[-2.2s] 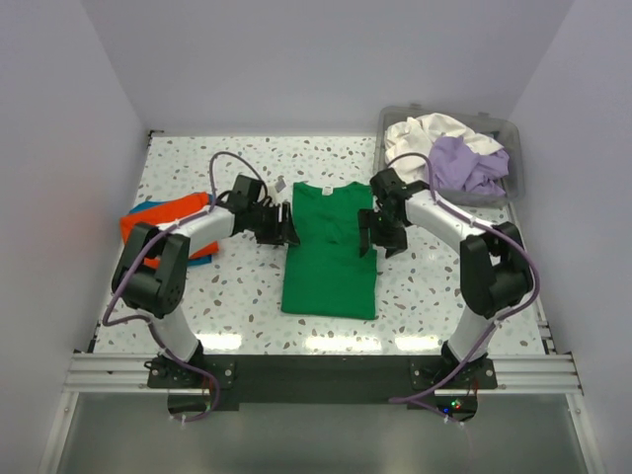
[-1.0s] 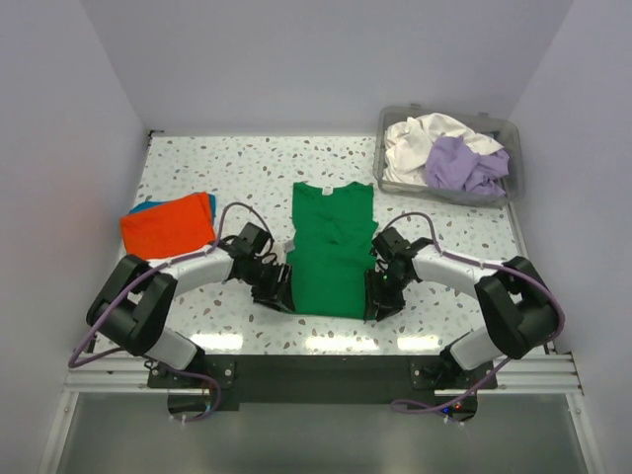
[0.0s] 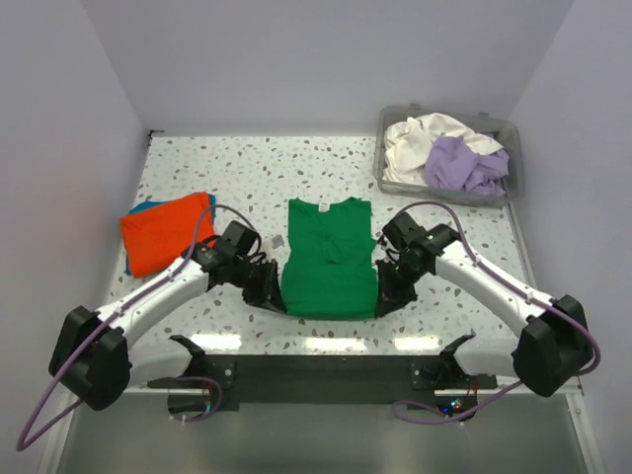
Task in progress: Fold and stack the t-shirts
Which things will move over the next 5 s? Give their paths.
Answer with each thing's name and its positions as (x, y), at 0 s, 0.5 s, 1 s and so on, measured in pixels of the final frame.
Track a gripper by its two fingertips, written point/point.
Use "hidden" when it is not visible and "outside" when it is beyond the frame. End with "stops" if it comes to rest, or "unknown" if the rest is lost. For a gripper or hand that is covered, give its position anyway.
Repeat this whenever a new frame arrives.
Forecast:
green t-shirt: (330, 260) (331, 252) (332, 246) (333, 239) (334, 230) (337, 218) (337, 212) stops
robot's left gripper: (285, 311)/(286, 310) (289, 277)/(290, 276) (289, 246)/(290, 245) (295, 229)/(296, 229) (295, 220)/(296, 219) (297, 210)/(298, 210) (297, 203)/(298, 203) (280, 169)/(297, 161) (282, 212)/(297, 205) (284, 215)/(298, 209) (288, 211)/(300, 204)
robot's right gripper: (377, 314)/(377, 314) (379, 281)/(379, 281) (373, 238)/(373, 238) (371, 218)/(371, 218) (370, 208)/(370, 208) (370, 190)/(370, 190) (370, 180)/(370, 180) (336, 161)/(362, 165) (327, 177)/(350, 181) (327, 209)/(349, 212) (328, 209)/(349, 212)

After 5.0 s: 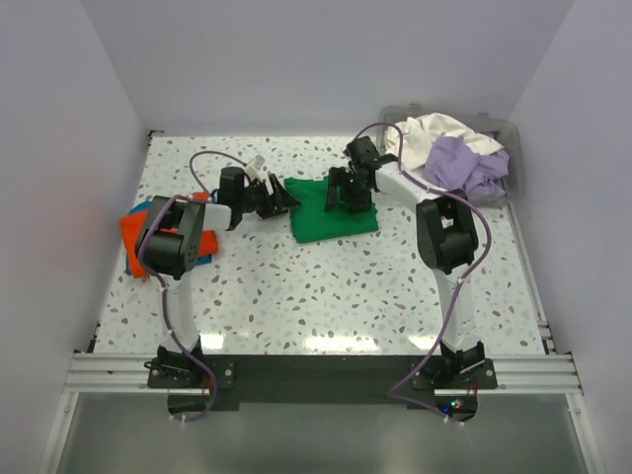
green t-shirt: (333, 209) (335, 208) (308, 213) (281, 218) (232, 219) (206, 216) (186, 212) (181, 221) (173, 230) (168, 233) (168, 233)
robot's left gripper: (288, 211)/(300, 204) (311, 208)/(320, 204) (309, 207)/(310, 207) (259, 213)/(260, 213) (214, 203)/(215, 203) (183, 198)/(184, 199) (170, 195)/(171, 195) (158, 221)/(159, 221) (130, 227)/(150, 225) (120, 227)/(154, 214) (219, 194)/(252, 191)
robot's right gripper: (328, 209)/(349, 212) (327, 210)/(349, 213) (327, 212)/(350, 214) (338, 225)/(362, 226) (338, 227)/(363, 228) (337, 229)/(361, 229) (335, 229)/(359, 230) (333, 230)/(357, 230) (333, 231)/(356, 232) (338, 227)/(362, 227) (349, 224)/(375, 224)

